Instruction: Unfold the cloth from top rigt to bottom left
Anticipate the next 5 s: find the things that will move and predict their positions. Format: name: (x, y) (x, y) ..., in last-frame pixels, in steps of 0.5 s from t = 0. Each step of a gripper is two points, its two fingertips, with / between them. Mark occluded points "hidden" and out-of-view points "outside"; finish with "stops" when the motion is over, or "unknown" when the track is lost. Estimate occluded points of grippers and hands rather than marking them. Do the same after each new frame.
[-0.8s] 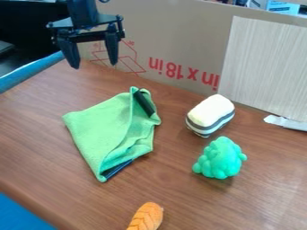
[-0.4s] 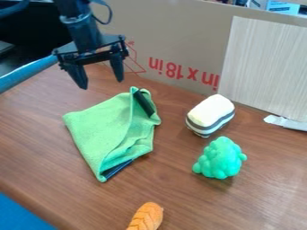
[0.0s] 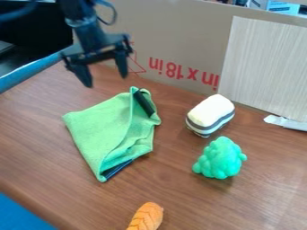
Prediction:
black robot gripper: (90, 87)/(125, 78) (105, 92)/(138, 83) (114, 94)/(143, 87) (114, 95)/(135, 90) (114, 95)/(126, 92) (114, 95)/(122, 94) (116, 97)/(134, 94) (118, 99)/(145, 93) (121, 100)/(148, 94) (123, 101)/(138, 98) (105, 100)/(113, 98)

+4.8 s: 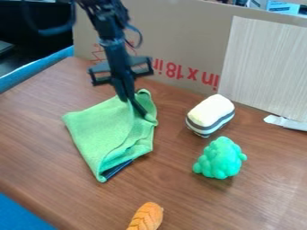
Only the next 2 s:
green cloth: (114, 131) (105, 130) (96, 129) (83, 130) (74, 131)
black robot gripper: (125, 102)/(132, 100) (76, 97)/(84, 96) (26, 92)/(35, 91) outside outside

